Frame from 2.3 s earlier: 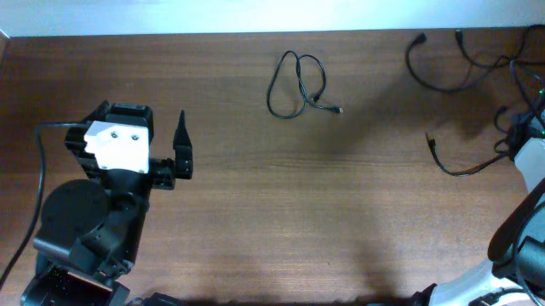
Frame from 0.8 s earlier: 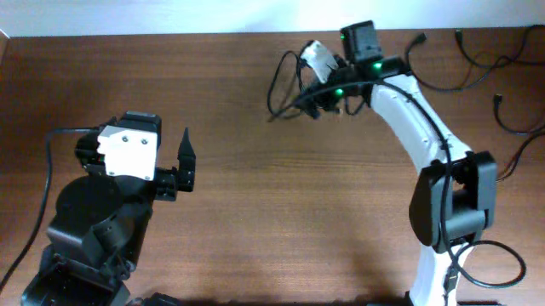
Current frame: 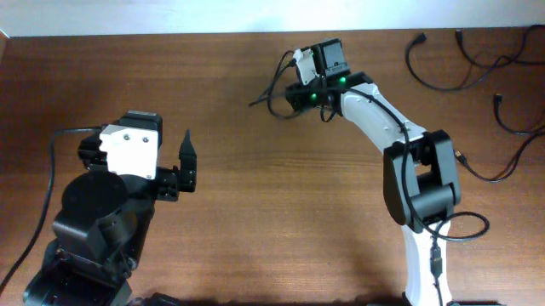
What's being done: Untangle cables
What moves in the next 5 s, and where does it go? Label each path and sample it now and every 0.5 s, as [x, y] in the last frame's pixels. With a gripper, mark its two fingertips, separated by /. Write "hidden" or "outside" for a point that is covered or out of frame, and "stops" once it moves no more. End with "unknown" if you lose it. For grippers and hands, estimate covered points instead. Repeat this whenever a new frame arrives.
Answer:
knotted black cable: [299, 86] [296, 87] [294, 89] [293, 90] [292, 91] [319, 36] [322, 47] [330, 59] [298, 67] [266, 75] [234, 82]
robot's left gripper: [121, 124]/[187, 132] [121, 124]/[187, 132] [131, 118]/[194, 127] [131, 118]/[194, 127] [131, 118]/[194, 127] [157, 94]/[217, 104] [292, 58]/[310, 98] [294, 59]/[292, 65] [296, 62]/[292, 63] [154, 58]/[154, 58] [189, 80]/[189, 80]
robot's right gripper: [287, 97]/[308, 88] [298, 93]/[298, 93] [296, 93]/[298, 92] [294, 94]/[301, 91] [296, 97]/[298, 96] [340, 36]/[340, 36] [346, 45]/[346, 45] [351, 47]/[351, 47] [339, 57]/[339, 57] [449, 24]/[449, 24] [392, 32]/[392, 32]

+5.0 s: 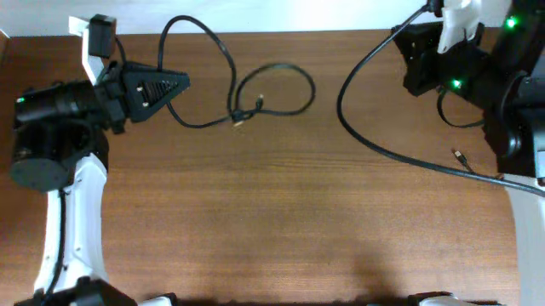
knotted black cable: [234, 82] [135, 79] [102, 91] [241, 87] [371, 133] [399, 170] [399, 170] [406, 165] [444, 143] [477, 123] [538, 262]
robot's left gripper: [189, 80]/[189, 80] [72, 26]/[72, 26] outside [273, 55]/[273, 55] [372, 62]/[410, 91] outside/[332, 16] [160, 48]/[226, 61] stops
robot's right gripper: [392, 32]/[392, 32] [383, 33]/[383, 33] [380, 33]/[380, 33] [410, 19]/[410, 19] [409, 33]/[471, 7] [406, 29]/[474, 2] [417, 104]/[446, 127] [369, 179]/[401, 189] [366, 177]/[366, 177] [514, 134]/[514, 134] outside

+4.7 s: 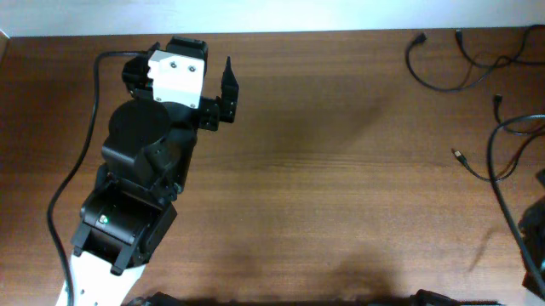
knotted black cable: hidden [537, 257] [531, 238] [530, 231] stops
robot's left gripper: [160, 46]/[227, 60] [160, 46]/[227, 60] [160, 46]/[227, 60] [160, 46]/[227, 60] [160, 47]/[227, 60] [117, 64]/[196, 77] [135, 68]/[210, 87] [133, 67]/[208, 86] [132, 67]/[207, 86] [142, 72]/[213, 90] [143, 71]/[215, 90]
robot's right gripper: outside outside outside [534, 82]/outside [372, 52]/[422, 20] [439, 288]/[542, 235] [365, 203]/[401, 168] [357, 206]/[389, 161] [344, 241]/[370, 192] [334, 252]/[355, 209] [334, 256]/[355, 212]

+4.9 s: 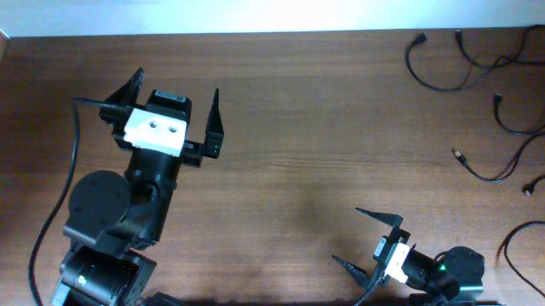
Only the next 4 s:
robot's left gripper: [143, 71]/[215, 90] [134, 59]/[208, 77] [41, 155]/[132, 156] [123, 176]/[179, 176] [136, 189]/[183, 187] [146, 187]/[193, 188] stops
robot's right gripper: [335, 255]/[356, 211] [334, 256]/[355, 212] [334, 255]/[355, 212] [334, 255]/[355, 212] [334, 255]/[355, 212] [334, 255]/[355, 212] [334, 255]/[355, 212] [385, 183]/[431, 175] [401, 183]/[446, 185]

